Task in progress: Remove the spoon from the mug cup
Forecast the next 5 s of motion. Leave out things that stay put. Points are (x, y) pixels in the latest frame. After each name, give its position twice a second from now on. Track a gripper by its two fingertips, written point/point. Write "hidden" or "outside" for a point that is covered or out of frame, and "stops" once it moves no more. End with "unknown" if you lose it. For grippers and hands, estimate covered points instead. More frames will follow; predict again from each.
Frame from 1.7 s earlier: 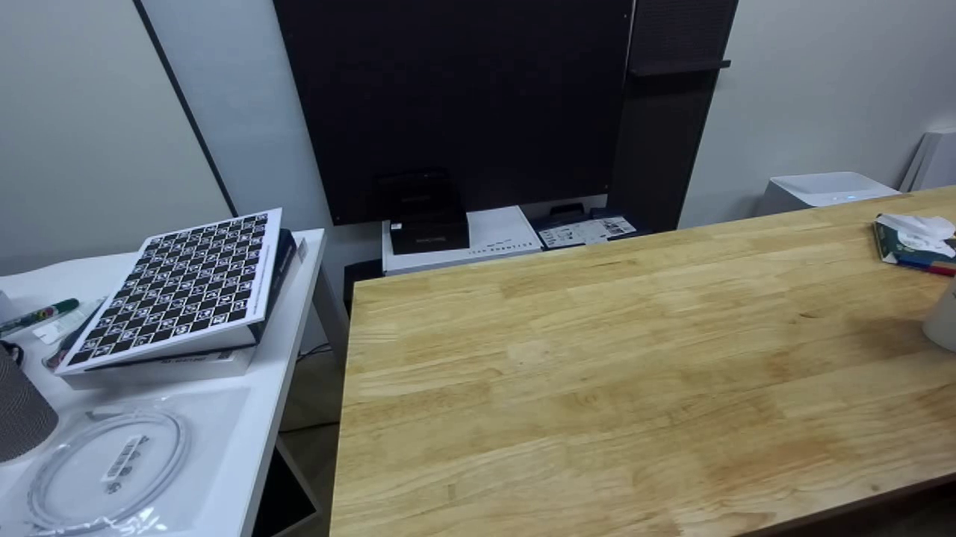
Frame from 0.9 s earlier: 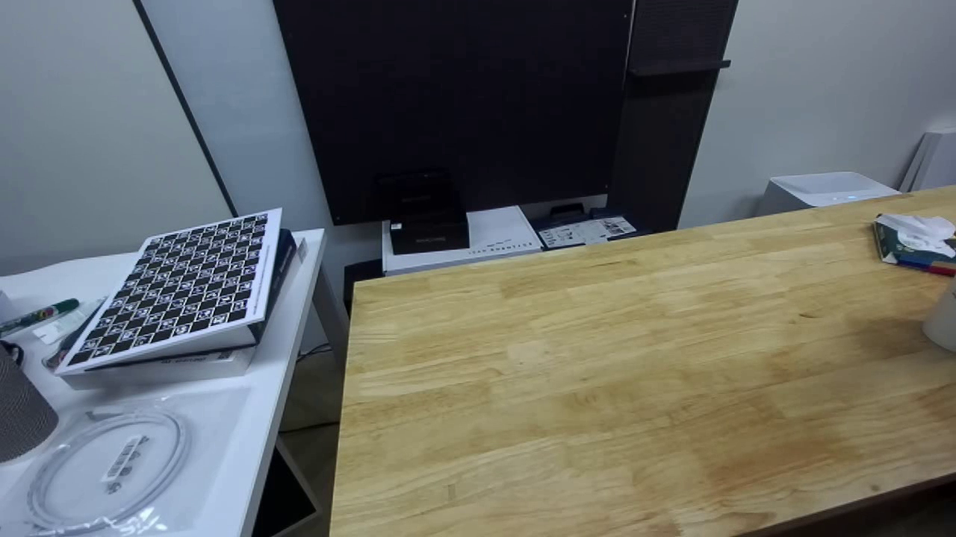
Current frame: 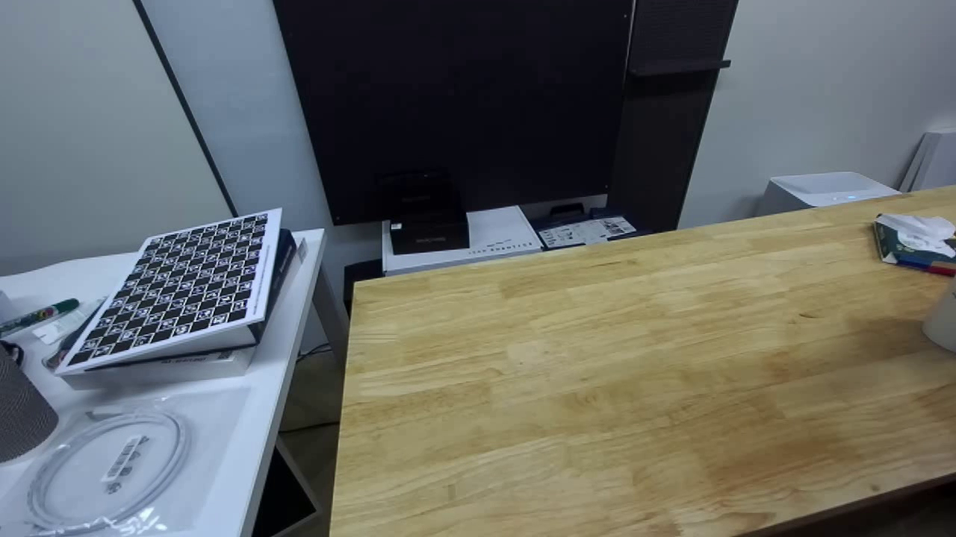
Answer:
long metal spoon with white handle: hidden hidden hidden hidden hidden hidden hidden (926, 69) (876, 127) (850, 222) (858, 303)
black robot gripper: outside outside outside outside outside outside outside outside (904, 93)/(915, 101) (869, 199)/(881, 207) (874, 292)/(889, 298)

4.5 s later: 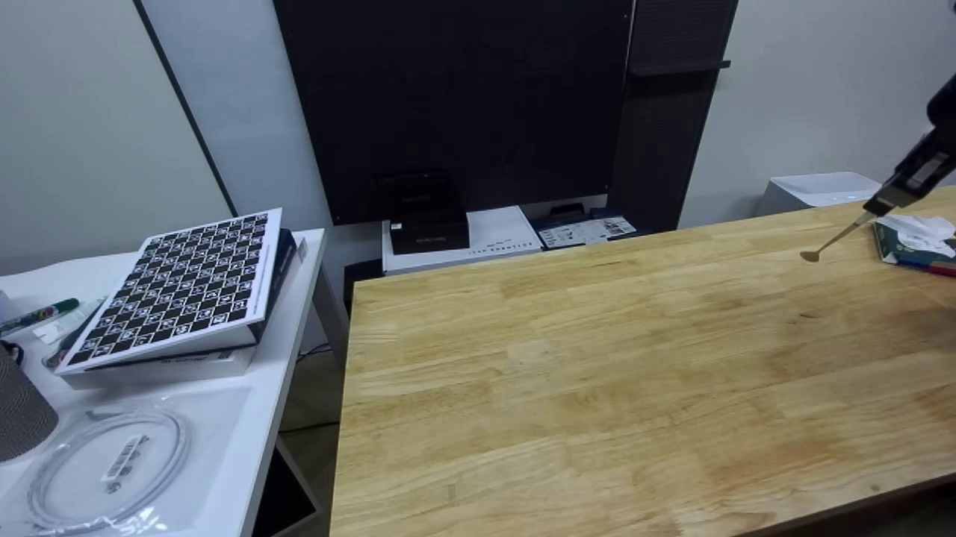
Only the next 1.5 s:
long metal spoon with white handle: (850, 228) (858, 308) (868, 336) (878, 361)
black robot gripper: (868, 206)/(880, 213) (875, 298)/(890, 304) (907, 310)/(919, 325) (940, 316)/(949, 341)

